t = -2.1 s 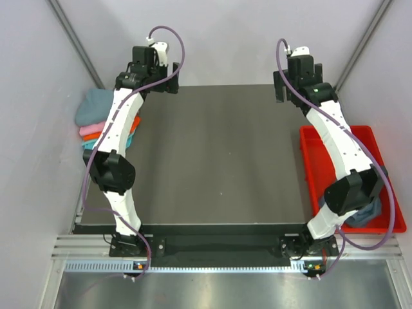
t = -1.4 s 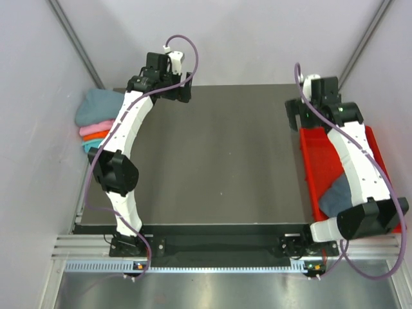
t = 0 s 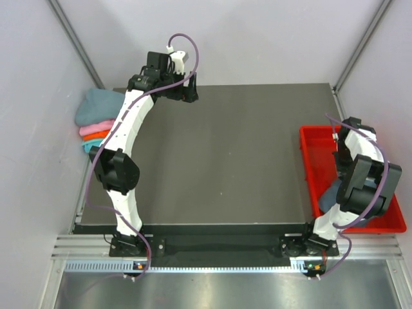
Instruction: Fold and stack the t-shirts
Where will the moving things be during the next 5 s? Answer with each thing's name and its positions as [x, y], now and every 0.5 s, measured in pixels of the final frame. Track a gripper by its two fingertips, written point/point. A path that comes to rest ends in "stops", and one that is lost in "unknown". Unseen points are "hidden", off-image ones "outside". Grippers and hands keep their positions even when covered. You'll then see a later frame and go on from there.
slate blue t-shirt: [350, 200] [344, 168] [302, 119] [269, 78] [245, 82] [234, 129] [234, 129] [234, 129] [234, 129] [234, 129] [217, 118]
robot's left gripper: [180, 95]/[198, 98] [176, 94]/[196, 98] [164, 101]/[184, 105] [150, 102]/[172, 107] [139, 105]/[161, 109] [146, 117]/[167, 118] [140, 117]/[160, 115] [137, 117]/[157, 115] [132, 117]/[152, 114] [128, 120]/[148, 116] [127, 123]/[146, 118]
robot's right gripper: [347, 184]/[353, 184] [357, 144]/[357, 144] [296, 62]/[296, 62] [289, 11]/[289, 11] [259, 43]/[267, 38] [225, 120]/[234, 107] [205, 130]/[212, 118] [211, 114]/[211, 114] [204, 124]/[209, 116] [208, 124]/[208, 124] [204, 106]/[204, 106]

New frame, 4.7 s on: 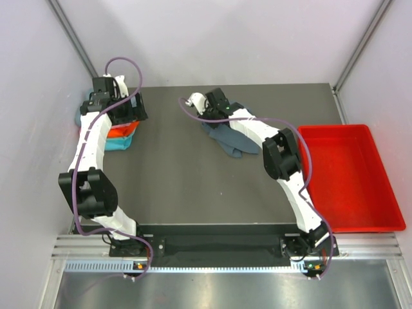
slate blue t-shirt: [234, 129] [202, 108] [230, 119] [238, 125] [237, 127] [237, 127] [237, 127] [224, 120] [220, 135] [225, 150] [224, 151]
robot's left gripper: [127, 122]/[147, 118] [127, 123]/[146, 118] [129, 124]/[148, 118] [141, 126]/[157, 121] [184, 145]/[196, 140] [198, 143]/[208, 139] [204, 143]/[204, 143] [175, 107]/[175, 107] [157, 101]/[159, 102] [165, 107]/[180, 112] [193, 114]/[203, 119]
robot's right gripper: [208, 123]/[208, 123] [197, 70]/[197, 70] [249, 60]/[249, 60] [265, 110]/[279, 107] [227, 115]/[238, 107] [235, 124]/[245, 116] [246, 129]/[246, 129] [253, 96]/[253, 96] [285, 83]/[285, 83] [273, 113]/[273, 113] [272, 113]/[272, 113]

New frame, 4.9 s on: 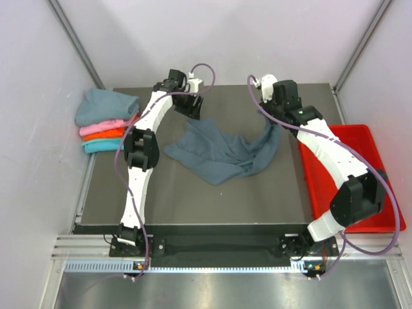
slate blue t-shirt: [224, 151] [224, 151] [224, 151] [223, 146] [214, 138] [213, 145] [213, 145] [213, 145] [213, 145] [216, 144] [219, 142]
robot's left gripper: [189, 115]/[199, 119] [203, 114]/[213, 121] [207, 116]/[213, 120] [201, 111]/[201, 111] [167, 80]/[167, 80] [177, 135]/[177, 135] [178, 133]/[178, 133] [177, 132]/[177, 132] [176, 129]/[176, 129] stops
robot's right gripper: [272, 113]/[272, 113] [271, 112]/[271, 112] [272, 112]/[272, 112] [272, 111]/[272, 111] [271, 103]/[271, 103] [248, 134]/[253, 130] [247, 114]/[253, 110] [245, 121]/[251, 116] [247, 130]/[252, 126] [266, 114]/[266, 114] [280, 110]/[289, 105]

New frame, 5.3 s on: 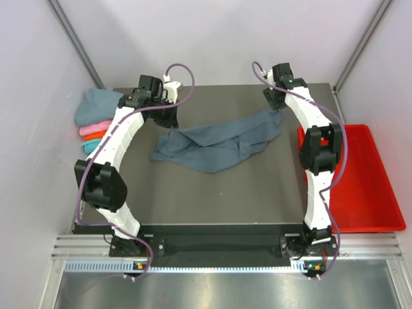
robot's left gripper: [177, 127]/[177, 127] [174, 120]/[174, 120] [174, 118]/[174, 118] [173, 118]/[173, 118] [173, 117]/[173, 117] [173, 115]/[173, 115] stops
robot's right gripper: [278, 110]/[289, 105] [266, 136]/[273, 132] [255, 148]/[262, 144] [258, 148]/[265, 145] [262, 143]/[262, 143] [226, 107]/[233, 101] [248, 127]/[254, 123] [235, 116]/[239, 113] [230, 122]/[236, 117] stops

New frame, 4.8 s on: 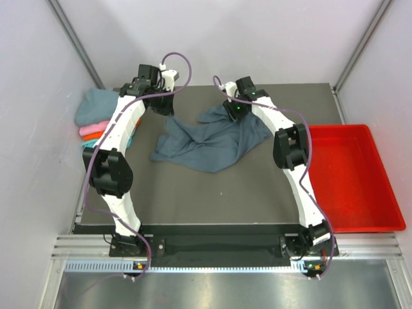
slate blue t-shirt: [213, 139] [213, 139] [213, 139] [213, 139] [213, 139] [214, 135] [214, 132] [209, 137] [207, 124] [217, 119] [224, 122]
robot's left gripper: [173, 114]/[173, 114] [175, 114]/[175, 114] [175, 113]/[175, 113] [175, 113]/[175, 113] [175, 113]/[175, 113] [177, 111]/[177, 111] [176, 109]/[176, 109] [170, 103]/[170, 103] [149, 68]/[149, 68] [138, 67]/[138, 67] [117, 75]/[117, 75]
robot's right gripper: [231, 121]/[236, 116] [230, 119]/[234, 116] [230, 120]/[234, 117] [232, 120]/[234, 119] [234, 115]/[234, 115] [231, 80]/[231, 80] [223, 70]/[223, 70] [249, 77]/[249, 77] [276, 45]/[276, 45] [321, 30]/[321, 30] [359, 46]/[359, 46]

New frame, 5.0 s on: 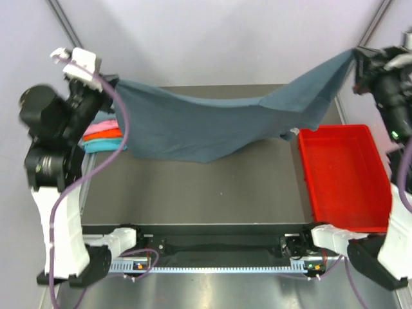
slate blue t-shirt: [222, 120] [248, 148] [246, 177] [223, 180] [217, 168] [213, 161] [211, 160] [211, 159] [212, 163] [212, 172] [212, 179]
robot's left gripper: [117, 75]/[117, 75] [78, 87]/[78, 87] [117, 96]/[117, 96] [152, 119]/[152, 119] [152, 101]/[152, 101] [147, 100]/[147, 100] [147, 101]/[147, 101] [148, 104]/[148, 104] [148, 115]/[148, 115] [145, 132]/[145, 132] [145, 142]/[145, 142]
robot's right gripper: [360, 46]/[360, 46] outside [387, 50]/[387, 50] [279, 81]/[279, 81] [273, 80]/[273, 80] [261, 67]/[261, 67] [259, 67]/[259, 67] [269, 74]/[269, 74] [271, 90]/[271, 90] [277, 113]/[277, 113] [280, 127]/[280, 127]

